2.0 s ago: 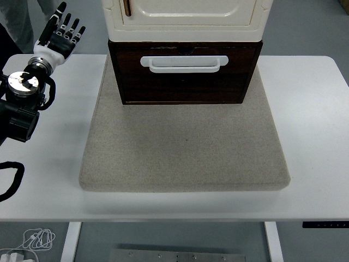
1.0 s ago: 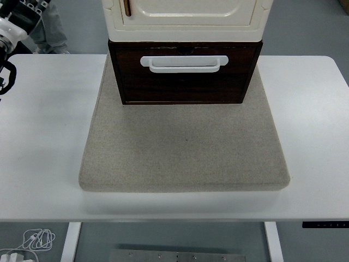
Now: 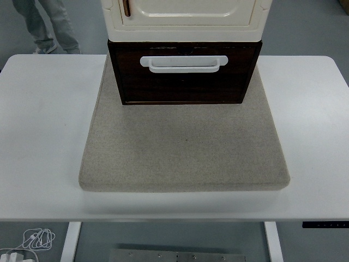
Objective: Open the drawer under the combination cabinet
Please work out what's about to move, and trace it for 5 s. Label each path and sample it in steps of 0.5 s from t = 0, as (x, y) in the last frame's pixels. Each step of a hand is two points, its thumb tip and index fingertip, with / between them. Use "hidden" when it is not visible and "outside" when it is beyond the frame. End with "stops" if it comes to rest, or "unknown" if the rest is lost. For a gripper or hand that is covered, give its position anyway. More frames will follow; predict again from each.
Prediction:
black and white robot hand: outside outside (200, 35)/(232, 0) (176, 97)/(215, 52) (180, 89)/(206, 51) (170, 90)/(194, 55) (166, 85)/(190, 50) (169, 88)/(192, 52) (175, 89)/(198, 52) (173, 92)/(196, 59) (177, 97)/(200, 64)

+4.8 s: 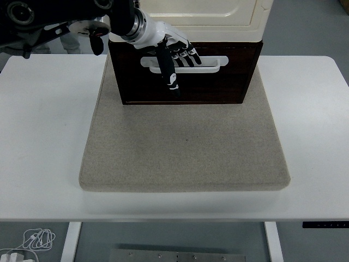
dark wooden drawer with white handle: (185, 61) (185, 62) (185, 65) (186, 67) (188, 71) (189, 73) (189, 75) (190, 77) (191, 79) stops
black and white robot hand: (177, 96)/(200, 63) (177, 98)/(200, 66) (177, 103)/(202, 72) (176, 107)/(204, 77) (178, 113)/(207, 83) (178, 117)/(208, 87) (177, 120)/(209, 90) (177, 124)/(211, 95) (176, 129)/(213, 100) (175, 133)/(214, 104) (174, 136)/(215, 108)

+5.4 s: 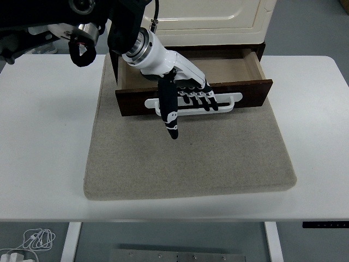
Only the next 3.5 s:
black and white robot hand: (174, 138)/(216, 110) (187, 132)/(235, 101) outside outside outside outside outside (44, 0)/(54, 1)

